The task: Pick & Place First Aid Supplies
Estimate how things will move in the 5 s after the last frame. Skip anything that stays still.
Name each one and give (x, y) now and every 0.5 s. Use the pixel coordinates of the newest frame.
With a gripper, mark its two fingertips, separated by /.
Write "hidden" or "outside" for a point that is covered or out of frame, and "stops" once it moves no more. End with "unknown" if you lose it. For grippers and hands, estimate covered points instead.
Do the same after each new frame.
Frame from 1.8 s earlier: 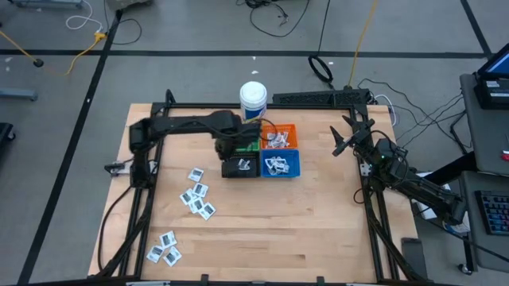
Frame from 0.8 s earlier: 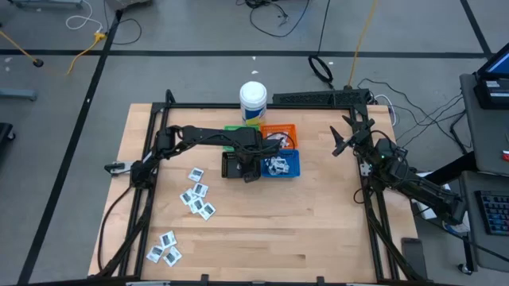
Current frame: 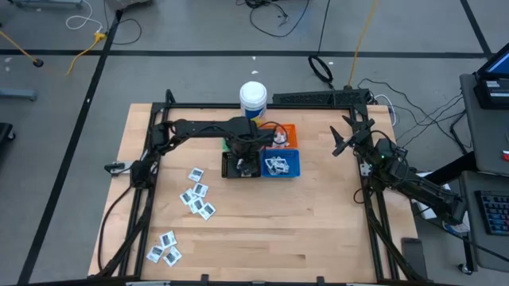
white square packet: (196, 174) (196, 174) (196, 174) hidden hidden hidden hidden hidden hidden (242, 165) (243, 166)
robot's left gripper: (234, 154)/(241, 167) (214, 160)/(223, 170) (189, 166)/(199, 176) (194, 173)/(204, 182) (193, 175)/(199, 181) (194, 176)/(195, 177) (183, 169)/(183, 170) (201, 162)/(202, 163) (236, 157)/(236, 157) (241, 163)/(241, 163) (244, 161)/(245, 165)

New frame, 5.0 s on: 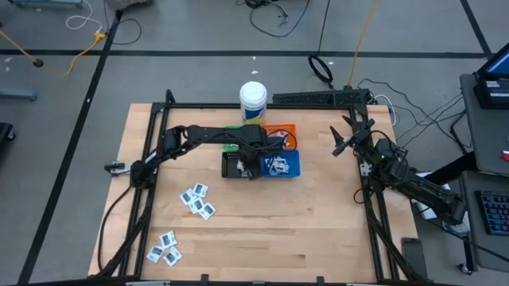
robot's left gripper: (244, 161)/(245, 165) (241, 161)/(246, 171) (236, 153)/(244, 162) (215, 162)/(223, 170) (195, 174)/(202, 183) (199, 185)/(206, 193) (196, 188)/(200, 194) (194, 191)/(194, 192) (186, 178)/(186, 179) (204, 170)/(204, 170) (233, 158)/(233, 158)

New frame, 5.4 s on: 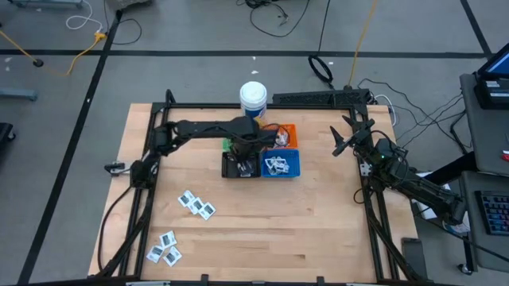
white square packet: (207, 211) (207, 211) (207, 211) (207, 211) (207, 211) (207, 211) (207, 211) (207, 211) (205, 210) (203, 205) (226, 186)
robot's left gripper: (236, 159)/(236, 159) (241, 163)/(243, 165) (235, 159)/(243, 168) (233, 160)/(246, 169) (215, 182)/(227, 190) (199, 201)/(211, 209) (203, 209)/(214, 218) (203, 211)/(210, 218) (204, 214)/(205, 215) (195, 202)/(196, 202) (214, 180)/(214, 180)

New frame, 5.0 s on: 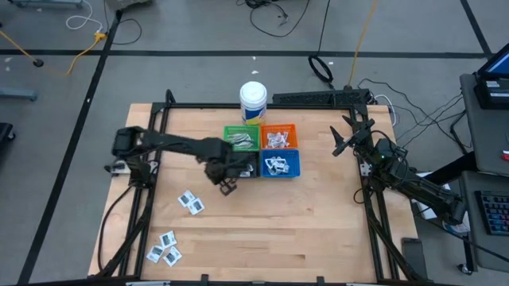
white square packet: (226, 186) (242, 169) (241, 168) hidden hidden (233, 168) stops
white square packet: (196, 206) (196, 206) (196, 206) (196, 206) (196, 206) (196, 206) (196, 206) (195, 204) (195, 202) (195, 199) (214, 184)
robot's left gripper: (214, 180)/(214, 180) (232, 165)/(232, 165) (233, 164)/(235, 166) (231, 162)/(241, 173) (219, 173)/(229, 183) (200, 186)/(209, 197) (195, 196)/(203, 207) (193, 205)/(201, 216) (197, 210)/(197, 211) (189, 197)/(189, 197) (201, 177)/(201, 177)

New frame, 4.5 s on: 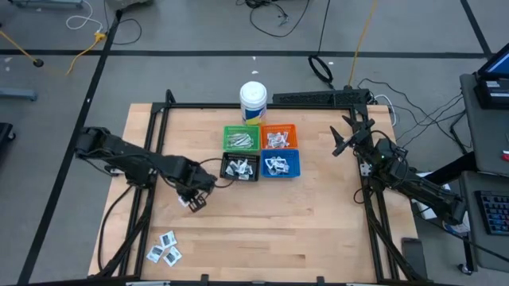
white square packet: (195, 199) (214, 184) (230, 172) (233, 171) stops
robot's left gripper: (189, 197)/(189, 197) (201, 177)/(201, 177) (230, 164)/(230, 164) (234, 165)/(234, 165) (231, 161)/(234, 169) (227, 157)/(236, 165) (204, 172)/(213, 181) (185, 188)/(194, 197) (182, 198)/(191, 207) (183, 200)/(188, 206) (183, 202)/(184, 202)

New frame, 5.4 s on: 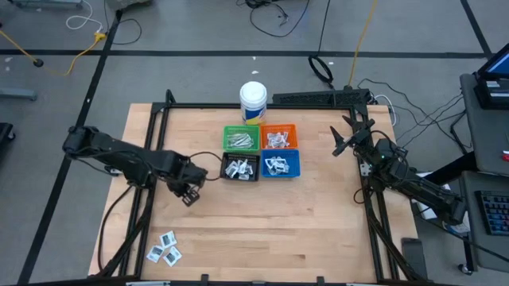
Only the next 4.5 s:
white square packet: (187, 195) (207, 184) (230, 175) (239, 173) (242, 171) (240, 169) hidden hidden hidden (239, 168)
robot's left gripper: (181, 193)/(181, 193) (199, 177)/(199, 177) (230, 166)/(230, 166) (236, 164)/(236, 164) (238, 161)/(240, 168) (233, 162)/(244, 169) (225, 182)/(237, 188) (197, 209)/(209, 214) (171, 226)/(184, 231) (167, 236)/(179, 241)

